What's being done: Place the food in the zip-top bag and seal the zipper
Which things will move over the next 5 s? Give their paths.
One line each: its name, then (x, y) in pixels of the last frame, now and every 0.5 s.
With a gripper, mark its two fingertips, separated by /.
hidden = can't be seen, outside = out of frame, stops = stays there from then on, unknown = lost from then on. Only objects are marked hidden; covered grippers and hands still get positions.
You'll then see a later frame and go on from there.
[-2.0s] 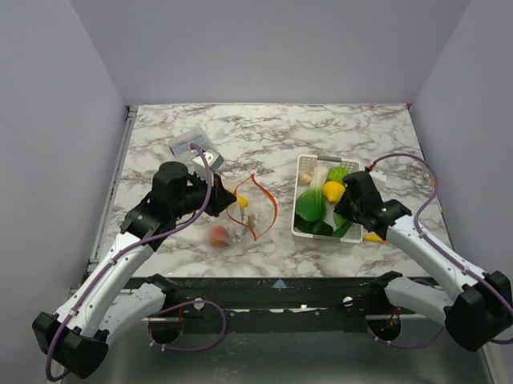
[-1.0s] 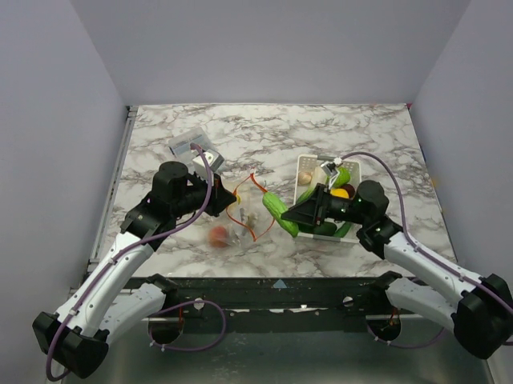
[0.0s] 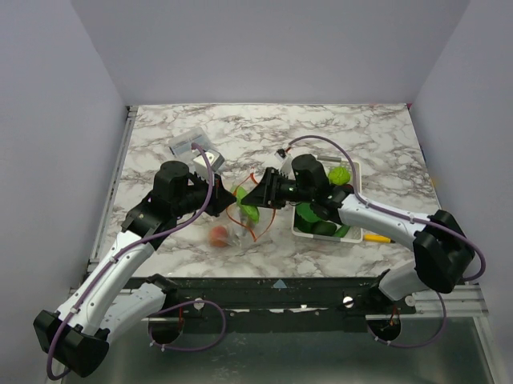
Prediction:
light green bumpy gourd: (247, 205) (240, 197) (238, 202) (238, 203) hidden (224, 210) stops
yellow pear-shaped fruit: hidden hidden hidden hidden (333, 198) (336, 199) (336, 198) (336, 198) (333, 193) (333, 186) (318, 179)
robot's right gripper: (243, 202)/(249, 203) (235, 193)/(245, 195) (242, 188)/(255, 189) (278, 185)/(293, 186) (316, 193)/(339, 199) (332, 196)/(353, 210) (330, 194)/(350, 208) (329, 192)/(351, 203) (332, 191)/(347, 198) (333, 185)/(346, 190) (322, 174)/(333, 177)

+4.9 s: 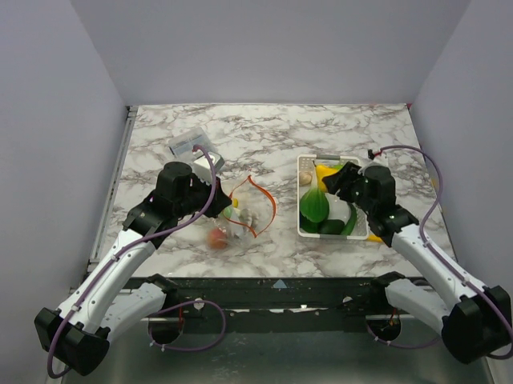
yellow pear-shaped fruit: (326, 178) (281, 185) (254, 199) (259, 209) (252, 225) (245, 226) (251, 224) stops
round green cabbage: (339, 174) (340, 174) (340, 174) (340, 174) hidden hidden hidden hidden hidden (298, 172) (273, 193)
robot's left gripper: (231, 200)/(231, 200) (231, 200)/(232, 200) (231, 200)/(232, 200) (231, 200)/(231, 200) (228, 192)/(228, 192) (225, 189)/(225, 189) (227, 193)/(227, 193) stops
robot's right gripper: (327, 178)/(339, 182) (285, 186)/(291, 183) (256, 201)/(265, 197) (252, 201)/(266, 196) (281, 179)/(303, 178) (321, 182)/(344, 184) (329, 174)/(351, 173) (330, 173)/(345, 171) (329, 170)/(341, 169) (316, 170)/(327, 170) (279, 196)/(283, 192)

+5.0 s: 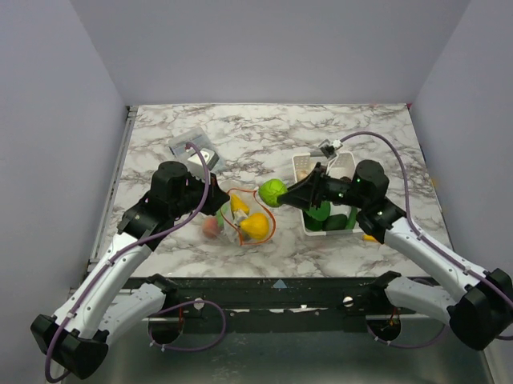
clear zip-top bag with orange zipper: (238, 217) (238, 217) (237, 217) (234, 216) (231, 215) (227, 211) stops
light green bumpy gourd: (220, 212) (220, 212) (218, 214) (216, 214) (213, 215) (209, 218) (211, 221) stops
yellow pear-shaped fruit: (254, 226) (254, 225) (254, 225) (250, 224) (243, 219) (233, 208) (230, 201) stops
round green cabbage: (273, 193) (241, 202) (231, 198) (229, 198) stops
robot's left gripper: (228, 195)/(229, 196) (228, 195)/(228, 195) (227, 196)/(227, 196) (227, 195)/(227, 196) (225, 195)/(225, 195) (214, 195)/(214, 195) (208, 191)/(208, 192) stops
robot's right gripper: (279, 197)/(282, 193) (243, 206)/(251, 203) (243, 206)/(261, 201) (265, 226)/(275, 224) (252, 211)/(252, 211) (246, 207)/(246, 207) (242, 201)/(242, 201) (259, 196)/(271, 193) (317, 189)/(340, 194) (346, 203)/(359, 209) (348, 214)/(357, 217)

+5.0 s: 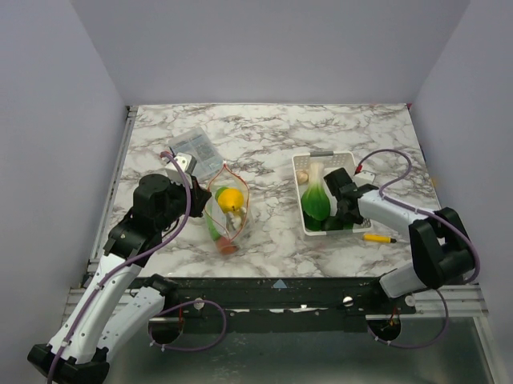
long dark green chili: (350, 213) (344, 204) (316, 182) (256, 206) (230, 200) (228, 206) (231, 209) (229, 208) (228, 208) (233, 211) (239, 218)
robot's left gripper: (210, 192)/(210, 192) (211, 192)/(211, 192) (210, 191)/(211, 192) (211, 191)/(211, 192) (211, 191)/(211, 192) (211, 192)/(211, 192) (211, 192)/(211, 192) (212, 192)/(213, 192) (213, 193)/(214, 193) (225, 195)/(233, 198) (231, 200)/(247, 208)
robot's right gripper: (348, 215)/(356, 218) (347, 205)/(354, 207) (307, 182)/(312, 182) (254, 214)/(255, 212) (221, 207)/(225, 207) (216, 206)/(228, 206) (220, 205)/(234, 203) (241, 180)/(256, 177) (232, 180)/(236, 179) (235, 184)/(235, 184) (235, 185)/(235, 185)

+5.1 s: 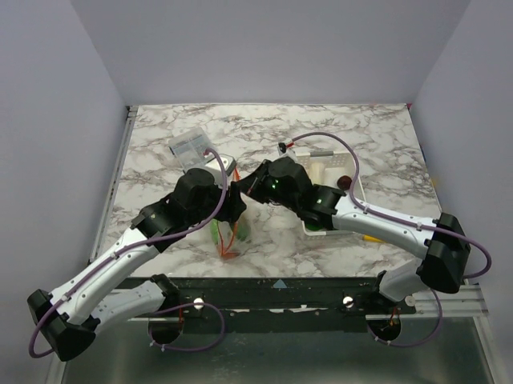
clear zip-top bag with orange zipper: (231, 216) (231, 217) (239, 222) (243, 229) stops
light green bumpy gourd: (218, 226) (228, 222) (236, 224) (239, 231) stops
yellow pear-shaped fruit: hidden (240, 206) (251, 217) (256, 226) stops
round green cabbage: hidden (240, 198) (256, 209) (265, 217) stops
long dark green chili: (240, 220) (229, 219) (236, 226) (238, 232) stops
robot's left gripper: (231, 199)/(244, 204) (230, 199)/(231, 199) (239, 209)/(240, 209) (245, 216)/(245, 217) (245, 216)/(246, 216) (248, 193)/(258, 204) (270, 185)/(279, 194) (267, 177)/(274, 183) (267, 180)/(273, 184) (270, 183)/(271, 184) (266, 192)/(267, 192)
robot's right gripper: (235, 184)/(235, 184) (245, 171)/(258, 169) (265, 201)/(266, 182) (274, 205)/(266, 187) (270, 201)/(268, 198) (268, 199)/(268, 199) (266, 196)/(266, 196) stops

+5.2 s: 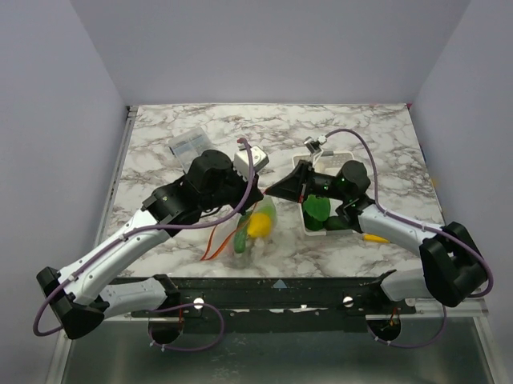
clear zip-top bag with orange zipper: (244, 232) (241, 239) (242, 238) (242, 236) (242, 237) (242, 237) (242, 232) (243, 222) (247, 210) (247, 203) (247, 201)
light green bumpy gourd: (243, 233) (238, 238) (237, 236) (236, 234) (237, 235) (238, 235) (237, 232) (237, 225) (239, 216) (238, 211) (237, 209)
yellow pear-shaped fruit: (259, 225) (259, 227) (258, 226) (258, 226) (258, 226) (258, 225) (255, 221) (254, 212) (254, 200) (253, 193) (255, 190)
round green cabbage: (265, 214) (264, 219) (264, 218) (264, 217) (264, 216) (264, 216) (262, 212) (260, 205) (260, 194) (259, 188) (261, 186)
long dark green chili: (241, 230) (239, 234) (238, 234) (238, 234) (238, 234) (238, 235) (236, 233) (237, 226) (238, 214) (237, 208) (236, 205)
robot's left gripper: (262, 195)/(263, 196) (252, 207)/(253, 208) (256, 203)/(256, 204) (259, 200)/(260, 201) (258, 199)/(259, 200) (256, 199)/(256, 200) (253, 197)/(254, 198) (243, 210)/(244, 211) (229, 221)/(230, 222) (220, 225)/(221, 226) (202, 200)/(219, 210)
robot's right gripper: (267, 189)/(267, 189) (267, 193)/(266, 184) (268, 204)/(262, 185) (260, 208)/(255, 197) (256, 206)/(255, 205) (255, 203)/(255, 203) (254, 195)/(254, 195) (258, 177)/(258, 177) (257, 162)/(257, 162) (252, 153)/(252, 153) (262, 160)/(262, 160)

